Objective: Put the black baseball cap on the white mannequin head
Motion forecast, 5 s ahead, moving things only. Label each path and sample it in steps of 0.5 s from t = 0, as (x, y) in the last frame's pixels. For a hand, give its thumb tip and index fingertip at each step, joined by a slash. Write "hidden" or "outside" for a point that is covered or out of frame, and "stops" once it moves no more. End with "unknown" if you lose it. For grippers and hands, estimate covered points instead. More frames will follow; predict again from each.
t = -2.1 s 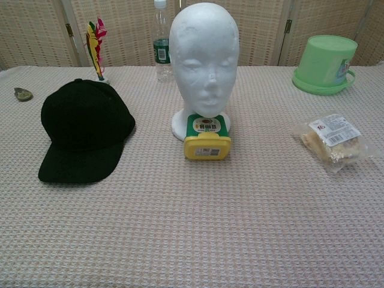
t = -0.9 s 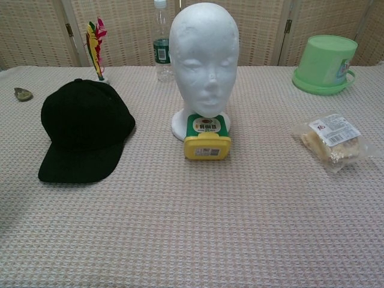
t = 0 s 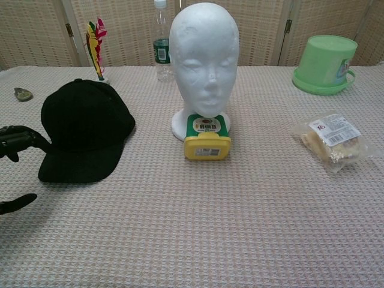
black baseball cap: (86, 130) (86, 130) (86, 130) (86, 130) (86, 131) (86, 131) (86, 129) (86, 125) (81, 114) (72, 98) (64, 90)
five-fingered robot hand: (35, 196)/(54, 151) (50, 200)/(69, 159) (63, 200)/(80, 163) (66, 195)/(80, 163) (65, 191)/(75, 169) (67, 185)/(71, 171) (67, 179)/(68, 169) (64, 170)/(64, 161) (50, 150)/(50, 142) (26, 122)/(25, 115) (5, 104)/(6, 96)

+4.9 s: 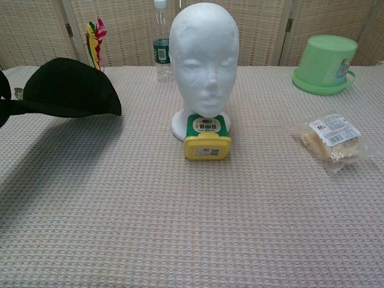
black baseball cap: (65, 90) (56, 87) (39, 71) (38, 38) (45, 13) (65, 1) (93, 0) (119, 0) (154, 0) (174, 0) (199, 0)
five-fingered robot hand: (6, 106)/(7, 98) (0, 95)/(0, 86) outside outside outside outside outside outside outside outside outside

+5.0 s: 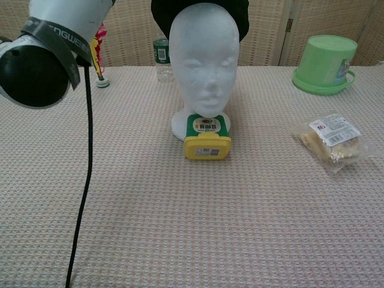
black baseball cap: (199, 0) (202, 2) (206, 4) (213, 11) (217, 17) (206, 31) (203, 35) stops
five-fingered robot hand: outside outside outside (209, 0)/(211, 0) (213, 7)/(217, 0) (216, 30)/(236, 0) (200, 39)/(216, 0) (155, 24)/(157, 0) (104, 22)/(102, 0) (67, 26)/(63, 0) outside

